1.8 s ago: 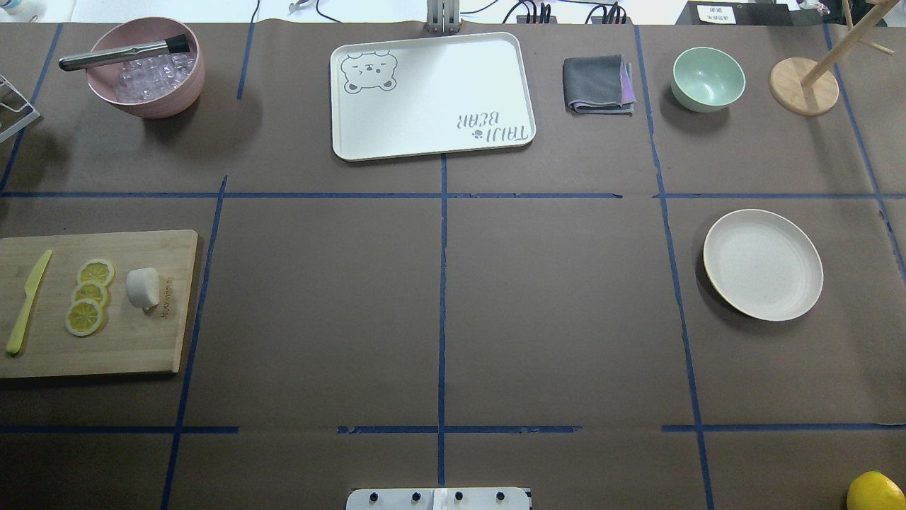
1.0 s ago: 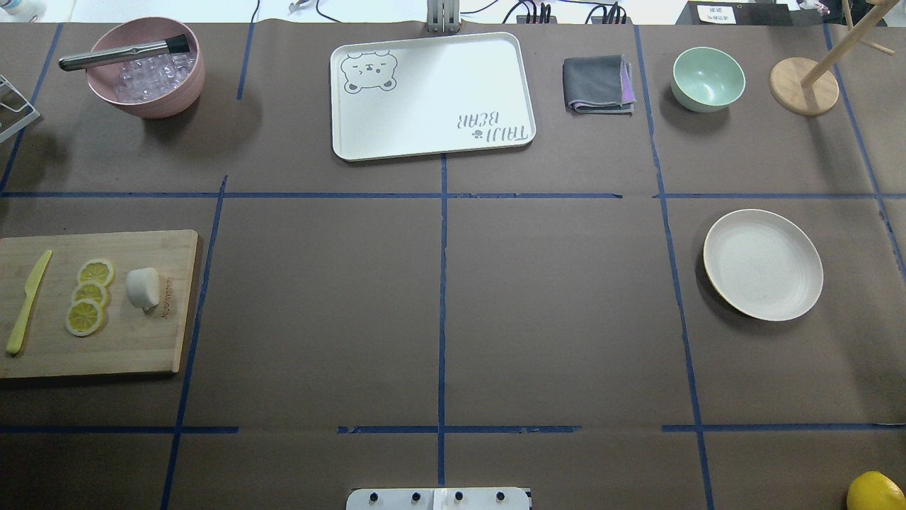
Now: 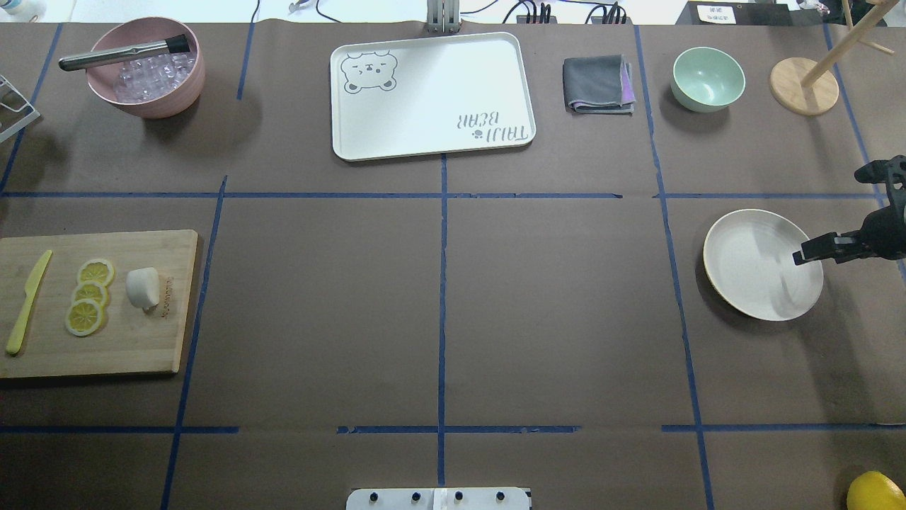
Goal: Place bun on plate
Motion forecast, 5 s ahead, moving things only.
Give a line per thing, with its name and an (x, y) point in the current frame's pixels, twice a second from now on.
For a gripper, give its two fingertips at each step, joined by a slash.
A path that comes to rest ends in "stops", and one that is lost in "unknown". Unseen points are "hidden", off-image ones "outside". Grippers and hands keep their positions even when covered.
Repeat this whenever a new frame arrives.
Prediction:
round white plate: (763, 265) (758, 265) (742, 265) (677, 242) (548, 232) (488, 251) (447, 275) (440, 279) stops
robot's right gripper: (794, 258)/(836, 257) (796, 266)/(815, 265) (797, 262)/(799, 262) (739, 235)/(741, 235) (605, 228)/(607, 229) (516, 257)/(518, 257) (494, 280)/(497, 281) (504, 248)/(545, 253) (618, 161)/(673, 162) (805, 140)/(862, 123) outside

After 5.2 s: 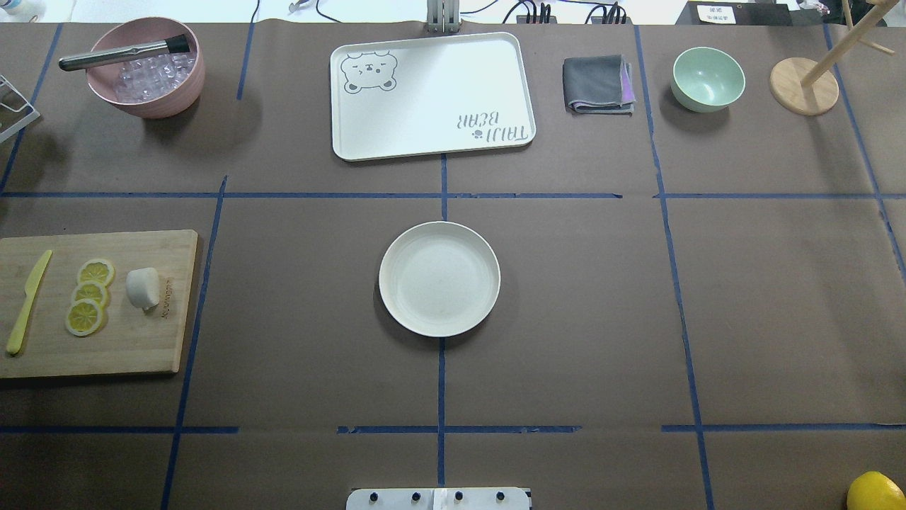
white bun: (143, 288) (143, 288) (143, 288) (143, 288) (143, 288) (146, 287) (170, 281) (266, 282) (362, 284) (433, 290) (430, 292)
robot's left gripper: outside outside (30, 243)/(86, 244) (99, 281)/(154, 281) (117, 284)/(168, 283) (137, 284)/(165, 283) (171, 271)/(179, 271) (271, 239)/(280, 238) (391, 258)/(402, 257) (421, 286)/(442, 283) (406, 283)/(459, 275)

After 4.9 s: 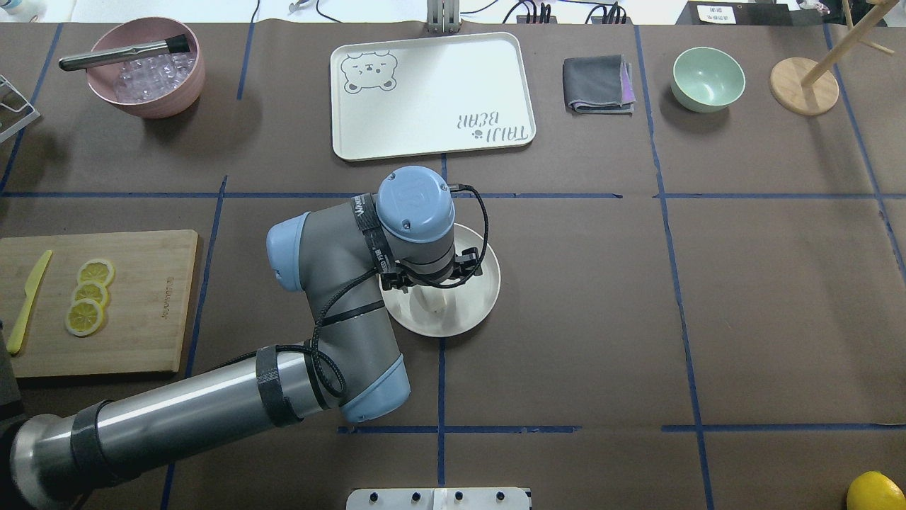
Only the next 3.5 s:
robot's left gripper: (410, 286)/(458, 279) (339, 257)/(396, 255) (136, 220)/(195, 231) outside outside outside stops

